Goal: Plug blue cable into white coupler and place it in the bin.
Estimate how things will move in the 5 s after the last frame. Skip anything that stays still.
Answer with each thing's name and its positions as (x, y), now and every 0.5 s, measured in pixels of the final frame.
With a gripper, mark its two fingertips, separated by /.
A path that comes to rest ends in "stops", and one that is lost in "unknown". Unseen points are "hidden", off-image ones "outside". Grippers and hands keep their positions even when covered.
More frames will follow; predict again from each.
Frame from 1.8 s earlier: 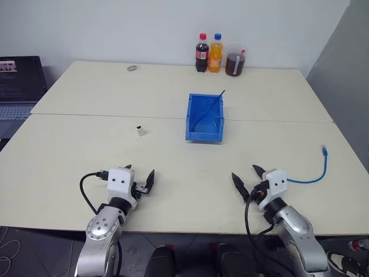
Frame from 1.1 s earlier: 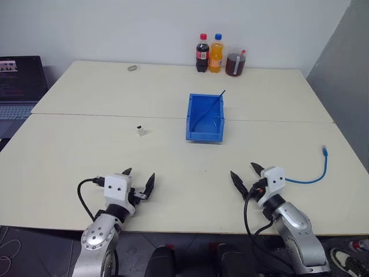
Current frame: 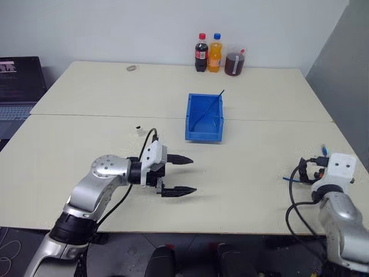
blue ethernet cable: (315, 173) (315, 173) (316, 173) (264, 178) (218, 176) (217, 177) (216, 178) (215, 178) (226, 159) (238, 146) (241, 146)
left gripper: (194, 162)/(197, 189) (200, 164)/(201, 193) (201, 165)/(202, 193) (170, 171)/(175, 195) (149, 177)/(157, 199) (159, 173)/(166, 193) (169, 169)/(176, 188) (175, 175)/(178, 184) (184, 166)/(186, 170) (190, 156)/(192, 160) (192, 156)/(194, 159)
right gripper: (302, 158)/(332, 158) (316, 159)/(338, 160) (318, 159)/(327, 158) (246, 166)/(248, 164) (193, 174)/(194, 167) (198, 186)/(200, 169) (204, 198)/(206, 171) (204, 192)/(209, 164) (200, 189)/(210, 167) (193, 168)/(207, 157) (190, 154)/(202, 149)

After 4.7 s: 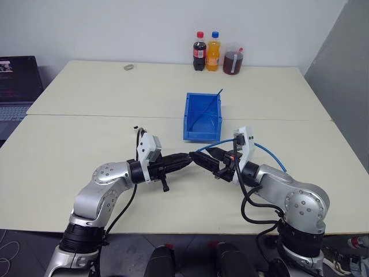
blue ethernet cable: (240, 145) (241, 146) (242, 148) (239, 150) (242, 151) (244, 148) (244, 148) (244, 148) (244, 148) (253, 150) (273, 162)
small white coupler: (137, 131) (137, 131) (137, 131) (137, 131) (139, 131) (138, 131) (141, 130) hidden hidden hidden (188, 160)
left gripper: (191, 155)/(193, 159) (192, 156)/(194, 160) (193, 157)/(195, 161) (186, 158)/(192, 170) (151, 150)/(167, 163) (127, 136)/(153, 139) (126, 130)/(152, 132) (129, 128)/(153, 128) (138, 129)/(149, 129) (147, 134)/(155, 134) (193, 160)/(197, 167)
right gripper: (189, 154)/(205, 148) (190, 154)/(200, 150) (191, 155)/(195, 152) (187, 158)/(190, 156) (190, 160)/(193, 157) (193, 156)/(196, 154) (194, 156)/(197, 154) (194, 156)/(197, 154) (194, 156)/(197, 154) (201, 159)/(203, 156) (216, 169)/(219, 166)

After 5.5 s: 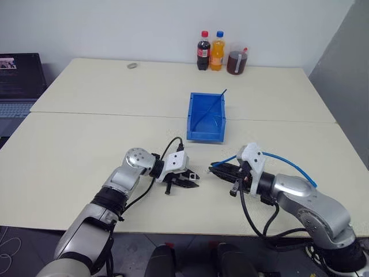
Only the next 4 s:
blue ethernet cable: (265, 159) (238, 158) (238, 157) (229, 154) (224, 152) (225, 156) (233, 153) (247, 124) (224, 105)
small white coupler: (193, 177) (193, 177) (193, 177) (191, 177) (189, 178) (190, 181) (192, 178) (202, 150) (198, 132)
left gripper: (199, 177)/(199, 186) (199, 177)/(200, 186) (199, 177)/(199, 186) (198, 177)/(198, 186) (195, 179)/(197, 187) (196, 181)/(197, 189) (188, 170)/(190, 189) (174, 139)/(183, 161) (176, 125)/(188, 146)
right gripper: (208, 168)/(210, 164) (193, 173)/(194, 168) (191, 174)/(193, 169) (189, 175)/(190, 171) (186, 177)/(187, 172) (187, 179)/(189, 175) (191, 174)/(192, 170) (202, 142)/(205, 137) (205, 119)/(211, 109)

